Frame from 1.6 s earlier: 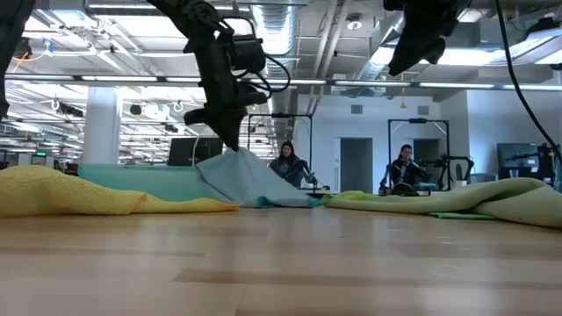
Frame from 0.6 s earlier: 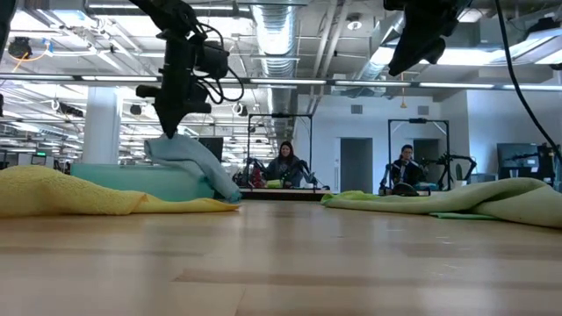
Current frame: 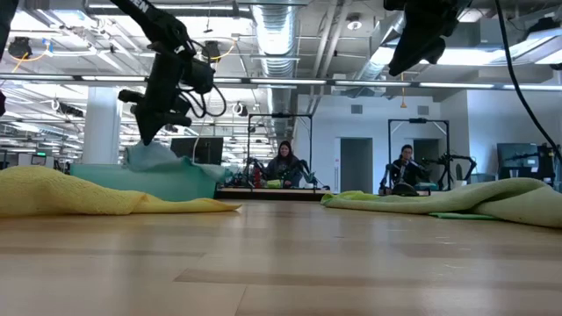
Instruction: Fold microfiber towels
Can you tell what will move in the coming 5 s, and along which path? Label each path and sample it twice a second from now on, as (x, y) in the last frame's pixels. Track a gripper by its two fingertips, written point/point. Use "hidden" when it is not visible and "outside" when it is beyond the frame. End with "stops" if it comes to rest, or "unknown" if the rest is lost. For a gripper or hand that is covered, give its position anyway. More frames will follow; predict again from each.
light blue towel: (164, 166) (151, 167) (138, 169) (128, 170) hidden hidden hidden hidden hidden hidden hidden
yellow towel: (81, 197) (81, 197) (81, 197) (81, 197) (81, 197) (81, 197) (81, 197) (81, 197) (81, 197) (103, 200) (134, 205)
robot's left gripper: (144, 143)/(144, 143) (137, 148)/(137, 148) (131, 148)/(131, 148) (128, 148)/(129, 148) (127, 146)/(132, 151) (155, 124)/(162, 123) (113, 96)/(125, 94) (73, 158)/(89, 160) (83, 173)/(95, 173) (93, 206)/(105, 206) (139, 220)/(143, 210)
robot's right gripper: (392, 69)/(392, 76) (394, 67)/(393, 75) (394, 67)/(393, 74) (394, 67)/(393, 74) (394, 67)/(393, 74) (394, 67)/(393, 74) (394, 67)/(393, 74) (396, 65)/(393, 72) (378, 51)/(376, 59) (370, 43)/(369, 52) (367, 40)/(366, 49)

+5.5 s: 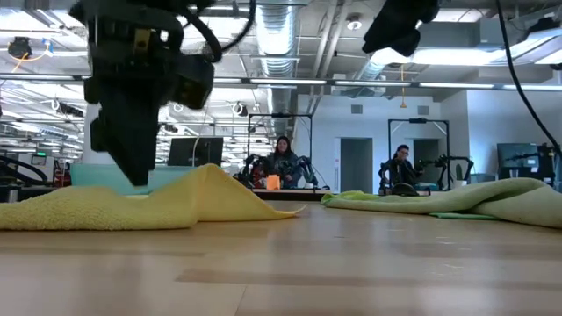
yellow towel: (142, 205) (142, 205) (142, 205) (144, 206) (146, 207) (148, 207) (148, 207) (148, 207) (152, 208) (158, 208) (163, 209)
robot's left gripper: (141, 183)/(145, 169) (98, 129)/(104, 117) (102, 112)/(109, 100) (102, 113)/(110, 100) (102, 113)/(110, 100) (102, 113)/(110, 100) (103, 113)/(110, 100) (103, 113)/(110, 100) (107, 113)/(115, 101) (81, 110)/(92, 96) (40, 152)/(60, 143)
robot's right gripper: (366, 42)/(364, 53) (323, 103)/(321, 112) (300, 183)/(298, 186) (289, 211)/(289, 211) (289, 212)/(289, 210) (292, 208)/(291, 205) (305, 208)/(308, 206) (302, 216)/(305, 217) (307, 222)/(308, 222) (316, 207)/(316, 207) (317, 201)/(317, 201)

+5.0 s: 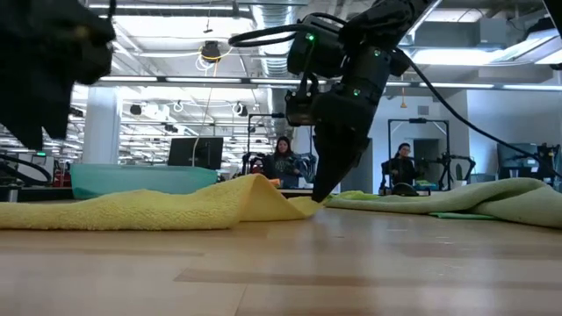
yellow towel: (163, 209) (163, 209) (163, 209) (158, 209) (153, 209) (145, 207) (140, 205) (143, 208) (143, 208) (146, 207) (151, 205)
robot's left gripper: (40, 152)/(60, 143) outside outside outside outside outside outside outside outside (13, 160)/(13, 160) (18, 159)/(18, 159)
robot's right gripper: (317, 201)/(317, 201) (319, 200)/(319, 200) (319, 200)/(319, 200) (318, 199)/(318, 199) (318, 199)/(318, 199) (321, 183)/(321, 183) (313, 167)/(314, 169) (333, 146)/(340, 169) (305, 123)/(321, 163) (243, 179)/(275, 208) (214, 154)/(246, 188)

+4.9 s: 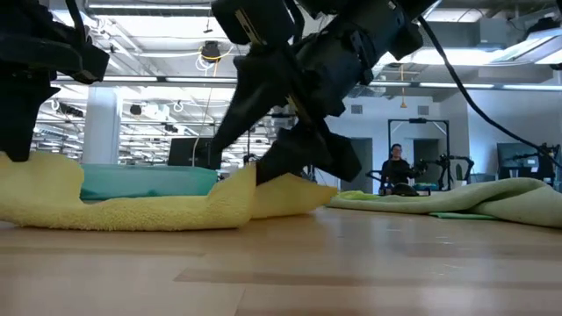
yellow towel: (151, 205) (153, 205) (155, 204) (182, 183) (232, 139) (246, 139) (259, 151) (269, 181) (266, 184) (245, 196) (234, 201)
robot's left gripper: (18, 159)/(18, 159) (18, 159)/(18, 159) (19, 159)/(19, 159) (19, 151)/(19, 151) (97, 90)/(97, 90) (149, 84)/(149, 84) (168, 82)/(168, 82) (143, 133)/(143, 133) stops
robot's right gripper: (214, 152)/(246, 187) (203, 174)/(238, 214) (212, 185)/(216, 190) (229, 122)/(230, 124) (252, 67)/(252, 68) (294, 99)/(295, 100) (311, 102)/(312, 103) (319, 148)/(320, 148) (318, 144)/(322, 150) (326, 186)/(332, 196) (318, 184)/(326, 196)

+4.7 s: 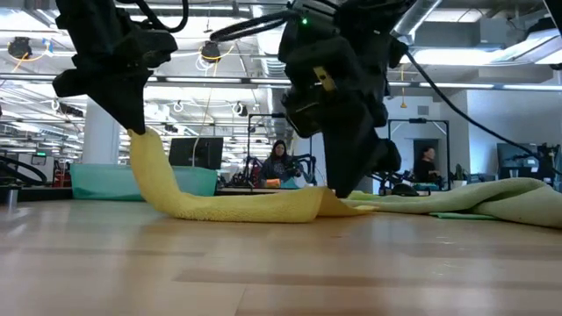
yellow towel: (234, 201) (234, 201) (233, 201) (230, 201) (223, 203) (226, 208) (226, 208) (236, 210) (256, 214) (263, 216) (263, 216)
robot's left gripper: (140, 134)/(140, 134) (137, 135)/(137, 135) (137, 135)/(137, 135) (134, 136)/(134, 136) (114, 143)/(115, 143) (96, 139)/(111, 132) (137, 137)/(155, 131) (139, 137)/(157, 133) (156, 141)/(172, 135) (130, 145)/(146, 138) (91, 175)/(110, 172)
robot's right gripper: (336, 185)/(344, 196) (316, 190)/(325, 199) (331, 200)/(341, 207) (336, 192)/(343, 199) (337, 142)/(343, 151) (326, 135)/(331, 142) (279, 183)/(283, 187) (296, 214)/(299, 217) (319, 196)/(320, 199) (321, 138)/(323, 142) (319, 120)/(321, 125)

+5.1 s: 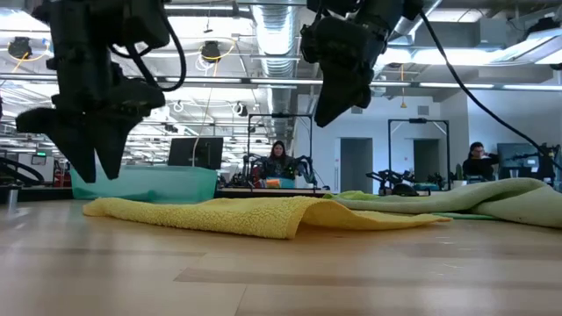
yellow towel: (263, 216) (263, 216) (256, 216) (247, 214) (238, 203) (244, 181) (247, 169) (247, 167) (248, 167) (251, 166) (251, 157)
robot's left gripper: (93, 182)/(112, 179) (94, 199)/(113, 196) (88, 215)/(106, 215) (94, 208)/(95, 208) (179, 147)/(179, 147) (217, 84)/(217, 84) (227, 49)/(227, 49) (235, 45)/(235, 45) (243, 43)/(243, 43) (232, 50)/(232, 50) (239, 28)/(239, 28)
robot's right gripper: (318, 122)/(320, 126) (317, 122)/(320, 127) (316, 123)/(319, 127) (314, 125)/(316, 129) (308, 121)/(308, 124) (282, 90)/(275, 93) (278, 80)/(269, 83) (269, 61)/(259, 65) (265, 70)/(254, 75) (253, 57)/(244, 62) (253, 53)/(243, 58)

